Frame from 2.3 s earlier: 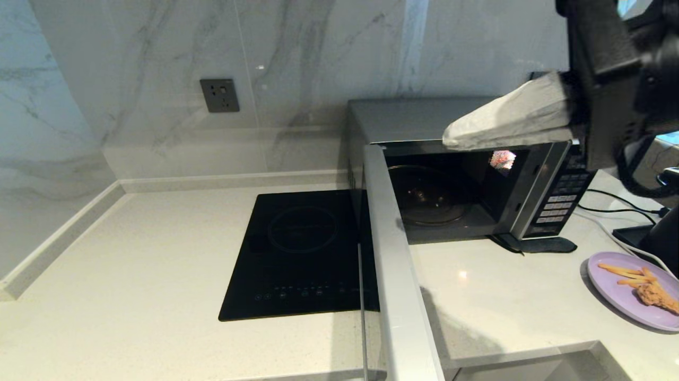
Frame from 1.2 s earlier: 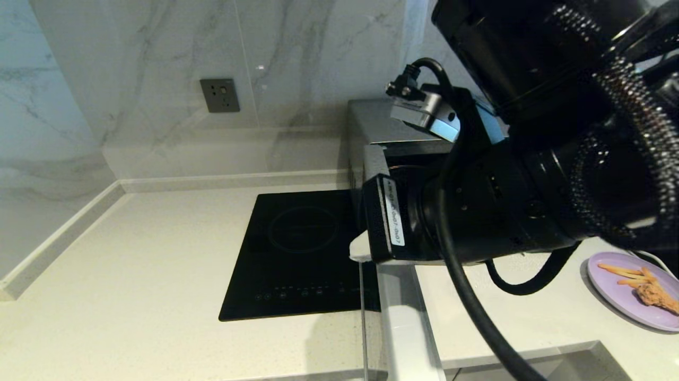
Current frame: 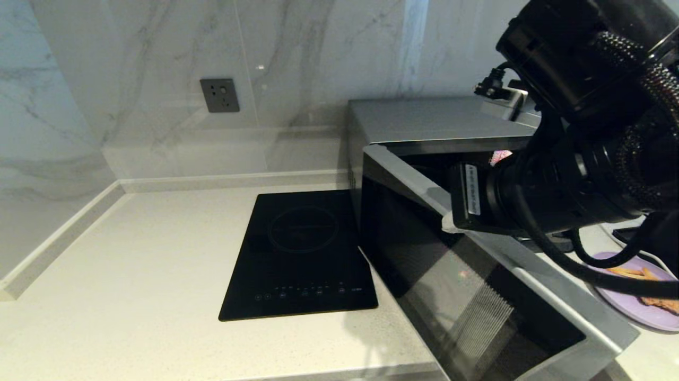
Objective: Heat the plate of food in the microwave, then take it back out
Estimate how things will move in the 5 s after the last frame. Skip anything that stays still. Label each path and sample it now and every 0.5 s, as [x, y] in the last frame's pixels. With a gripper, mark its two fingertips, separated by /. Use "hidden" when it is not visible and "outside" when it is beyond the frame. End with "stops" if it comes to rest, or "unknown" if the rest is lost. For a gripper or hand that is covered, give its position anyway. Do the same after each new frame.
silver-framed glass microwave door: [468, 286] [489, 261] [489, 234] [477, 217] [467, 204] [461, 198] stops
robot's right gripper: [452, 223]/[454, 224] [504, 220]/[506, 220] [535, 198]/[537, 199] [538, 182]/[539, 182] [529, 173]/[530, 174] [522, 166]/[523, 167] [519, 165]/[520, 166] [545, 170]/[547, 171] [609, 198]/[610, 199] [676, 269]/[677, 270] outside

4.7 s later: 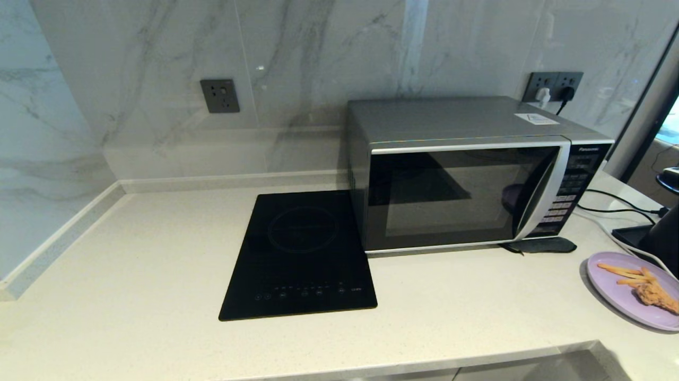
robot's right gripper: outside [503, 206]/[503, 206] outside outside outside outside stops

